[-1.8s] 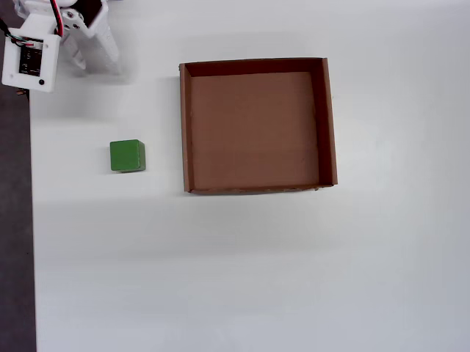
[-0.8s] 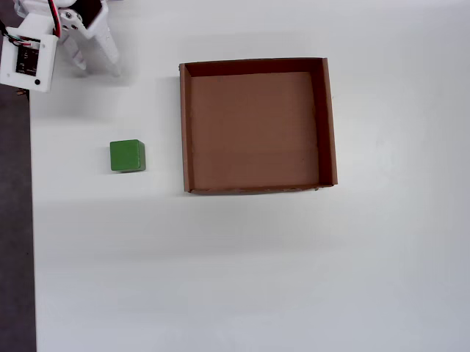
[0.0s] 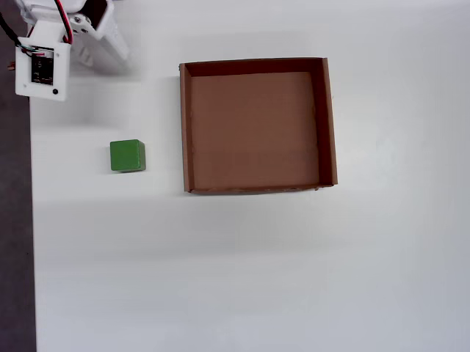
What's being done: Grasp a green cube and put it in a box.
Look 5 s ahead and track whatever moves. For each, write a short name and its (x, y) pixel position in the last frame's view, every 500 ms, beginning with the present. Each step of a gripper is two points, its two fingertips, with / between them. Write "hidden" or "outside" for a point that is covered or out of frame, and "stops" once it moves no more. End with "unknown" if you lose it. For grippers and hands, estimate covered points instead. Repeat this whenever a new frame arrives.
green cube: (128, 156) (128, 156) (128, 156) (128, 156) (128, 156) (128, 156) (128, 156) (125, 159) (123, 161) (150, 175) (217, 152)
white gripper: (131, 67)/(94, 66) (134, 116)/(92, 112) (140, 155)/(93, 150) (152, 158)/(107, 153) (155, 154)/(111, 151) (151, 153)/(112, 150) (148, 160)/(112, 154) (145, 165)/(108, 158) (140, 169)/(104, 161) (169, 171)/(131, 167) (240, 144)/(200, 144)

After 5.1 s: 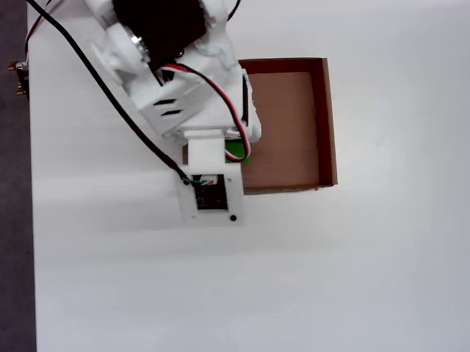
green cube: (232, 146) (259, 125) (250, 129) (247, 131) stops
white gripper: (256, 137)/(215, 138) (281, 121)/(244, 126) (274, 120)/(235, 126) (278, 131)/(230, 135) (272, 146)/(214, 146) (216, 147)/(156, 146) (166, 122)/(118, 122) (139, 95)/(101, 95) (126, 75)/(93, 74) (127, 70)/(94, 68) (130, 73)/(95, 69)

